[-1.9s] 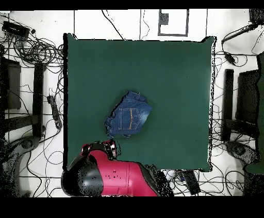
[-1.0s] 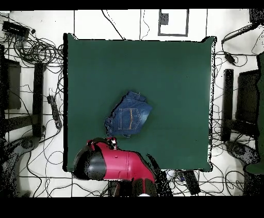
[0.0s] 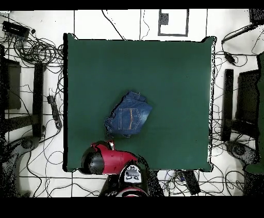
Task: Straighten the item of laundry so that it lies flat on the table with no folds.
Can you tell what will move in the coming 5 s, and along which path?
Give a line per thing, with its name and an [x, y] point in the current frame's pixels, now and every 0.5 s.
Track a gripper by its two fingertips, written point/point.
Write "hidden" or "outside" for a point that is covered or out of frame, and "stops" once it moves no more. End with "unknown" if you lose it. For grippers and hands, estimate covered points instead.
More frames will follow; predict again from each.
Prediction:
gripper: [103, 142]/[111, 141] [104, 141]/[112, 140] [105, 135]/[112, 135] [100, 135]/[108, 135] [101, 126]/[110, 126] [104, 116]/[112, 116] [112, 112]/[121, 113] [114, 112]/[123, 113] [116, 111]/[124, 112] [116, 109]/[124, 110] [120, 109]/[120, 109]

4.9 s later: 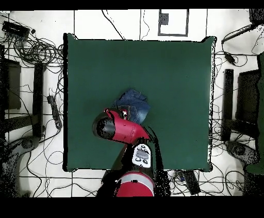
blue denim jeans: [128, 112] [127, 112] [116, 113] [99, 121] [89, 126] [78, 130] [65, 132] [51, 135] [40, 139] [37, 142] [34, 140]
gripper: [120, 109]/[120, 109] [118, 109]/[118, 109] [105, 113]/[105, 113] [81, 122]/[81, 122] [66, 132]/[66, 132] [42, 143]/[43, 143] [19, 147]/[20, 148] [2, 148]/[3, 149] outside outside outside

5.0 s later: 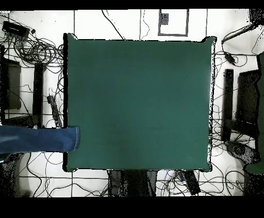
blue denim jeans: [34, 140] [34, 139] [28, 139] [21, 137] [13, 132] [17, 129] [26, 114] [42, 101] [56, 99] [64, 102] [70, 103]
gripper: outside outside outside outside outside outside outside [19, 103]/[20, 104] [42, 104]/[43, 104] [55, 109]/[55, 109] [73, 108]/[73, 109]

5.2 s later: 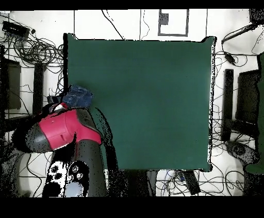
blue denim jeans: [72, 103] [77, 102] [81, 105] [84, 105] [85, 104] [88, 107] [92, 110] [96, 112] [97, 110] stops
gripper: [78, 108]/[78, 108] [85, 107]/[86, 108] [93, 111]/[93, 112] [100, 112]/[101, 112] [103, 106]/[103, 107] [107, 113]/[107, 113] [116, 120]/[116, 120] [122, 121]/[122, 121] [116, 119]/[118, 120] [113, 117]/[122, 121] [105, 119]/[114, 122]

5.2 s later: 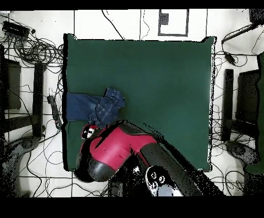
gripper: [98, 121]/[107, 124] [74, 127]/[84, 129] [83, 121]/[91, 123] [89, 120]/[97, 124] [86, 122]/[93, 125] [83, 115]/[90, 120] [83, 107]/[90, 112] [84, 103]/[91, 108] [87, 110]/[93, 115] [88, 113]/[94, 118] [89, 119]/[95, 123]

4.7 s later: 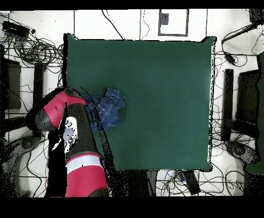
gripper: [87, 115]/[93, 120] [91, 120]/[96, 124] [90, 120]/[96, 124] [89, 119]/[94, 123] [88, 113]/[93, 118] [90, 101]/[96, 106] [91, 98]/[97, 103] [92, 105]/[97, 110] [89, 111]/[95, 117] [89, 114]/[95, 119] [88, 118]/[94, 123]

